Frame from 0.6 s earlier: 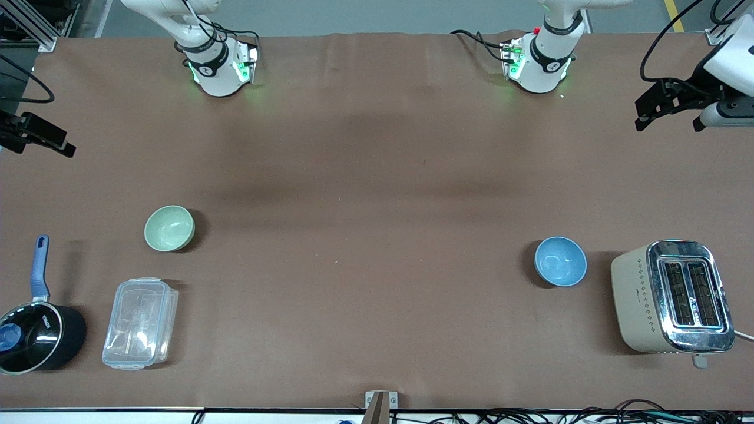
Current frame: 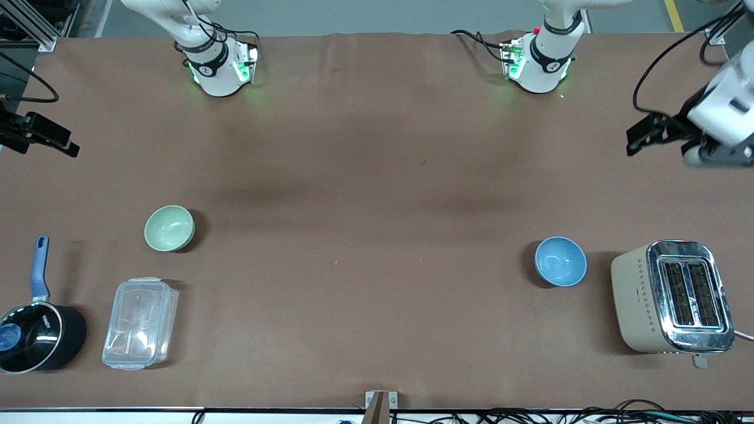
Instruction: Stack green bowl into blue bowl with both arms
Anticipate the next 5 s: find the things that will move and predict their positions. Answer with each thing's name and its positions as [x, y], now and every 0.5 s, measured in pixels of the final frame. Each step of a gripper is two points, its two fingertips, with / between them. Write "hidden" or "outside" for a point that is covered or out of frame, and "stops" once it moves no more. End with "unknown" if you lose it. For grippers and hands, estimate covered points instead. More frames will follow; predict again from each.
green bowl: [170, 228] [170, 228] [170, 228] [170, 228] [172, 226] [176, 219] [178, 207] [204, 199] [231, 195] [258, 193] [313, 194]
blue bowl: [560, 261] [560, 261] [560, 261] [560, 261] [547, 260] [508, 252] [431, 229] [372, 213] stops
robot's left gripper: [629, 156]/[679, 156] [587, 233]/[627, 235] [575, 251]/[610, 252] [572, 258]/[594, 257] [570, 261]/[573, 261] [534, 250]/[536, 249] [446, 224]/[449, 223] [389, 211]/[391, 211] [377, 213]/[393, 212] [418, 243]/[454, 242] [522, 251]/[567, 257]
robot's right gripper: [30, 150]/[77, 153] [30, 153]/[76, 156] [89, 203]/[124, 204] [130, 214]/[162, 215] [151, 223]/[169, 223] [157, 220]/[159, 221] [151, 205]/[153, 206] [180, 196]/[182, 196] [213, 191]/[214, 191] [224, 190]/[225, 191] [294, 189]/[296, 189]

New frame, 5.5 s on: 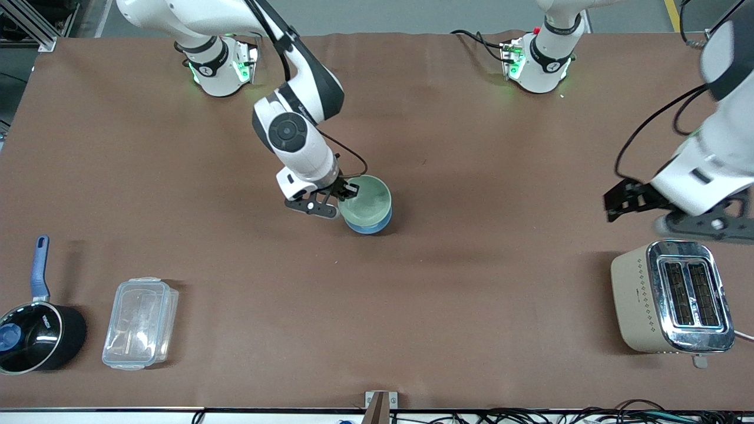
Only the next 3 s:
robot's left gripper: [611, 218]/[664, 223] [632, 181]/[687, 185] [616, 155]/[668, 158] [603, 155]/[652, 159] [604, 153]/[654, 155] [599, 151]/[648, 154] [604, 151]/[655, 153]
robot's right gripper: [341, 197]/[343, 197] [349, 199]/[350, 199] [346, 200]/[350, 201] [318, 199]/[344, 206] [166, 182]/[203, 194] [10, 161]/[56, 169] [5, 155]/[53, 160]

